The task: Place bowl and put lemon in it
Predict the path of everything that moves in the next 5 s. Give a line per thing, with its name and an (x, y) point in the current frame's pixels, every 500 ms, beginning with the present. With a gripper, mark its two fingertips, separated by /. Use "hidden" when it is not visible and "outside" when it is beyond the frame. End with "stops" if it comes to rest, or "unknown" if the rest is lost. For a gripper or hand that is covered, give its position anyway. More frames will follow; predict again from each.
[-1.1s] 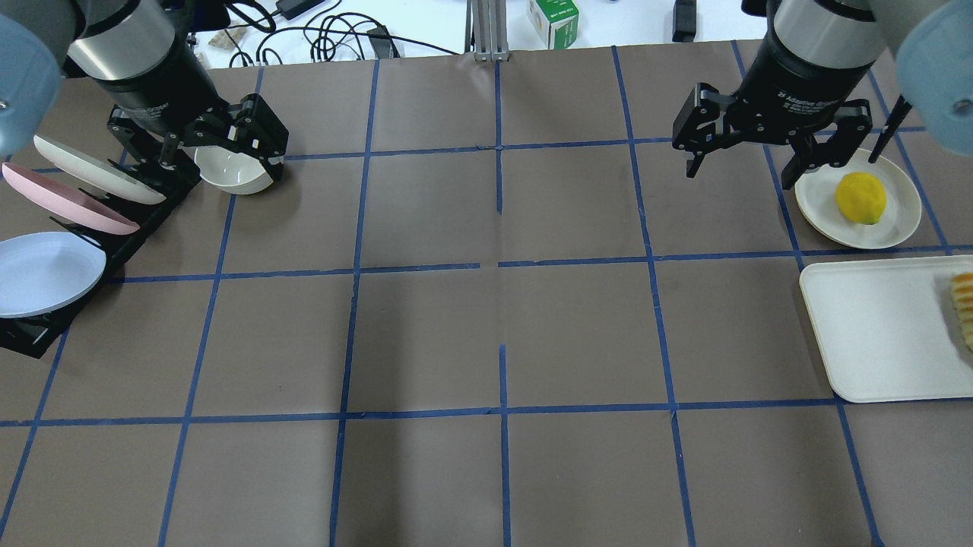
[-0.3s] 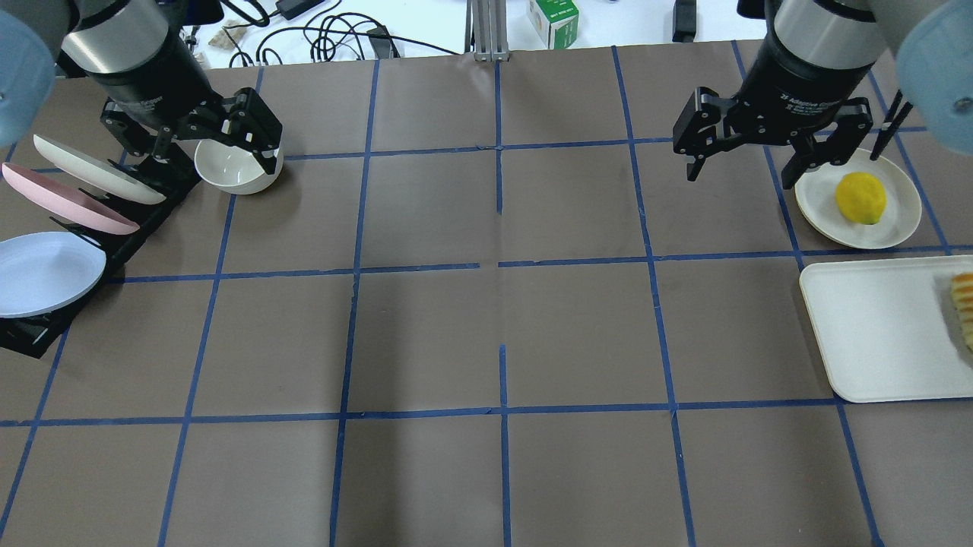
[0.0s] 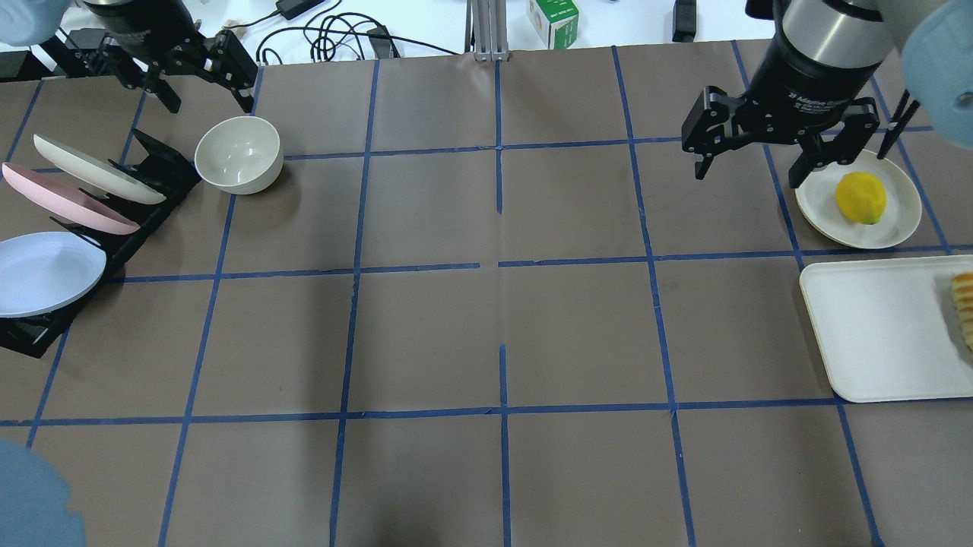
white bowl: (239, 155) (239, 155) (239, 155) (239, 155) (239, 155) (243, 155) (250, 155) (262, 152) (335, 150) (410, 167) (450, 200)
yellow lemon: (861, 198) (861, 198) (861, 198) (861, 198) (861, 198) (855, 188) (845, 173) (815, 162) (779, 159) (756, 164) (733, 175)
robot's left gripper: (178, 102)/(242, 102) (175, 111)/(227, 110) (187, 135)/(234, 135) (190, 151)/(235, 150) (198, 160)/(242, 155) (204, 164)/(244, 160) (221, 167)/(233, 166) (225, 164)/(225, 164) (292, 148)/(292, 148) (396, 190)/(396, 190) (449, 233)/(449, 233)
robot's right gripper: (709, 175)/(795, 184) (800, 170)/(880, 178) (867, 181)/(937, 178) (855, 192)/(917, 188) (836, 210)/(890, 204) (844, 212)/(881, 208) (848, 191)/(887, 189) (784, 173)/(826, 176) (748, 173)/(790, 177) (727, 173)/(769, 179) (698, 185)/(740, 192)

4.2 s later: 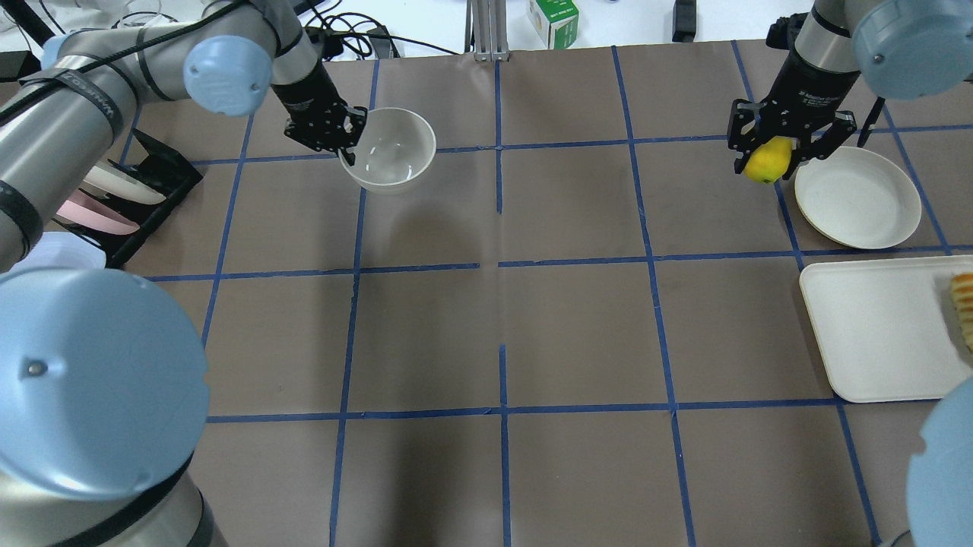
white bowl: (389, 150) (430, 183) (470, 216) (500, 240) stops
yellow lemon: (768, 158) (744, 169) (721, 180) (683, 191) (601, 199) (523, 221) (486, 254) (488, 251) stops
robot's left gripper: (351, 163)/(351, 163) (431, 211)/(431, 211) (456, 247)/(456, 247) (433, 237)/(456, 231) (309, 195)/(371, 191) (242, 172)/(314, 171) (226, 183)/(300, 182) (219, 187)/(292, 184) (215, 184)/(289, 180) (211, 185)/(286, 183) (207, 174)/(283, 172)
robot's right gripper: (740, 171)/(781, 176) (708, 177)/(750, 183) (688, 194)/(730, 200) (655, 204)/(697, 210) (590, 200)/(629, 209) (500, 227)/(537, 235) (469, 260)/(504, 267) (472, 256)/(506, 261) (477, 249)/(529, 257) (513, 212)/(573, 222) (639, 173)/(713, 188)

